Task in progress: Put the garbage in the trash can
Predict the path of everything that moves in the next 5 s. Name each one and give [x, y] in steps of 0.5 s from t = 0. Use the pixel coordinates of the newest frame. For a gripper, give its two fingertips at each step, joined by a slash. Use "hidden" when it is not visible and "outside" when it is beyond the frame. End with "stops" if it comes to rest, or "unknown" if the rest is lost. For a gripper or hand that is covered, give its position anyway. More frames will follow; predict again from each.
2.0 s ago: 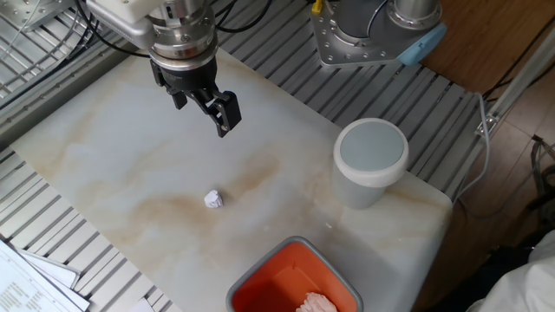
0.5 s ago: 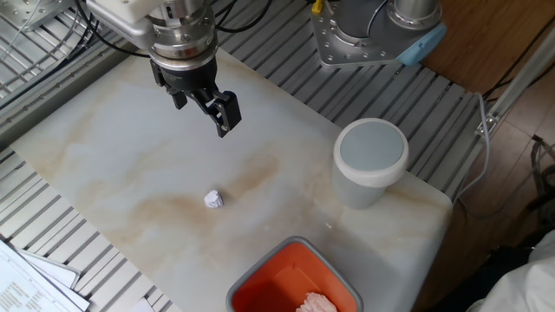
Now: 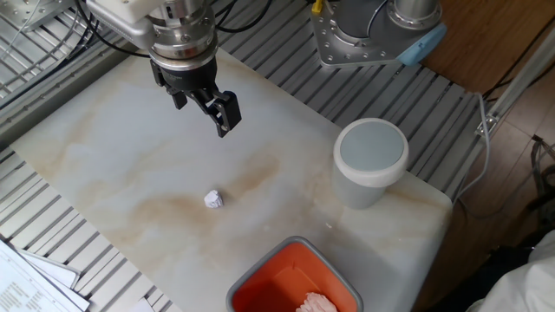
gripper: [222, 131]/[184, 106] [222, 131]/[184, 106] [207, 125]/[207, 125] [211, 135]/[211, 135] [214, 140]/[213, 139] [215, 138]/[214, 138] [229, 143]/[206, 129] [233, 161]/[199, 145] [228, 173]/[195, 157] [223, 188]/[193, 172] [219, 203]/[193, 188]

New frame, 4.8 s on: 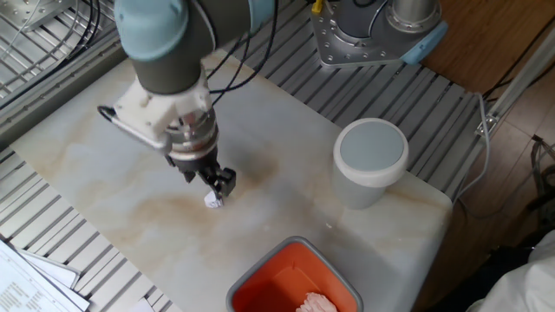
crumpled white paper ball: [213, 199] [213, 199] [213, 199] [213, 200] [212, 199] [210, 187] [224, 176] [246, 169] [271, 163] [300, 155] [324, 146]
gripper: [220, 198]/[193, 182] [219, 208]/[193, 192] [223, 207]/[200, 192] [220, 206]/[205, 197] [210, 204]/[209, 204] [208, 187]/[208, 187] [216, 180]/[216, 180] [248, 168]/[248, 168] [275, 161]/[275, 161] [304, 155]/[303, 155] [324, 144]/[324, 144]

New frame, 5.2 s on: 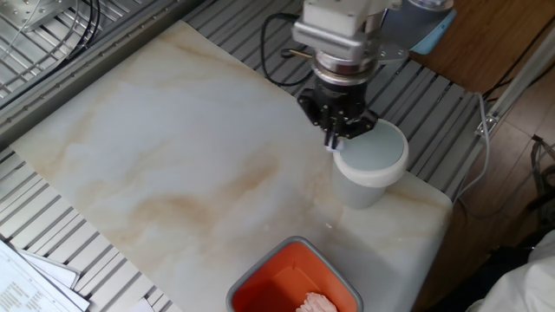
crumpled white paper ball: [334, 145] [346, 149] [350, 156] [349, 151] [352, 153] [352, 154] [352, 157] hidden hidden hidden hidden
gripper: [333, 143]/[332, 143] [349, 151]/[349, 150] [353, 156]/[347, 154] [363, 156]/[334, 145] [361, 151]/[333, 140] [358, 149]/[331, 140] [349, 156]/[322, 147] [346, 157]/[320, 149] [350, 144]/[323, 136] [322, 126]/[321, 126] [292, 126]/[292, 126]

